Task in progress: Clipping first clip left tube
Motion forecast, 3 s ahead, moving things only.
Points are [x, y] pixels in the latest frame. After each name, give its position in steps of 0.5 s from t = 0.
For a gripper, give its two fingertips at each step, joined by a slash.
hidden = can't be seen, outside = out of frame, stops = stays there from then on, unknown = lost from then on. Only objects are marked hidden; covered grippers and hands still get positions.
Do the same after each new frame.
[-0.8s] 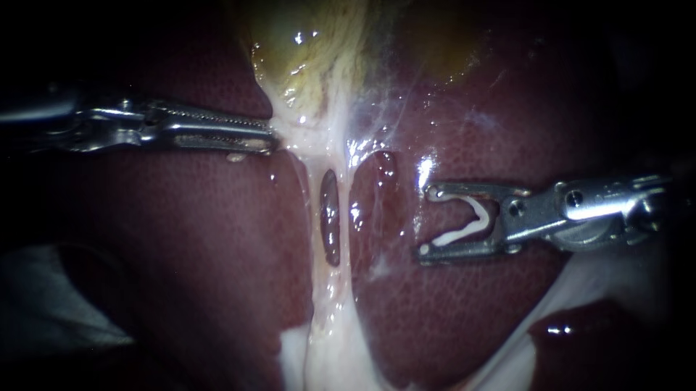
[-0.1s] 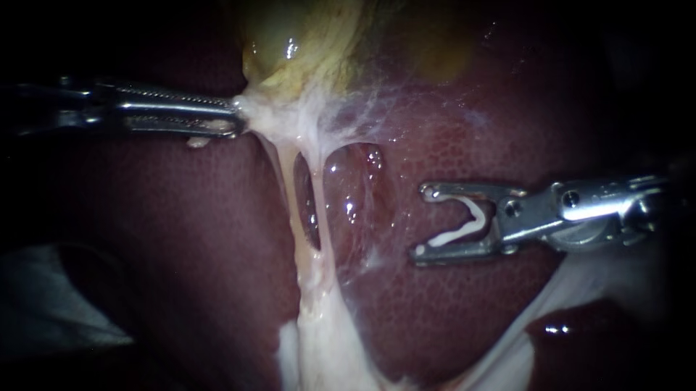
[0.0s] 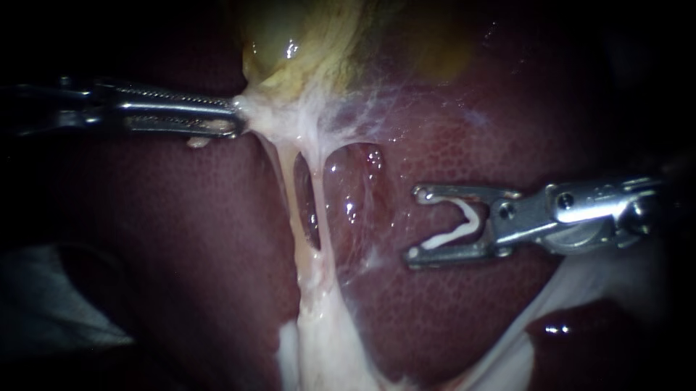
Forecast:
white surgical clip: [448, 224] [380, 251] [346, 257] [337, 254] [326, 264] [313, 277] [300, 291]
right gripper: [416, 194]/[408, 261] [348, 222]/[336, 286] [316, 230]/[305, 289] [311, 230]/[300, 289] [297, 245]/[289, 296] [279, 266]/[275, 304] [261, 286]/[262, 312]

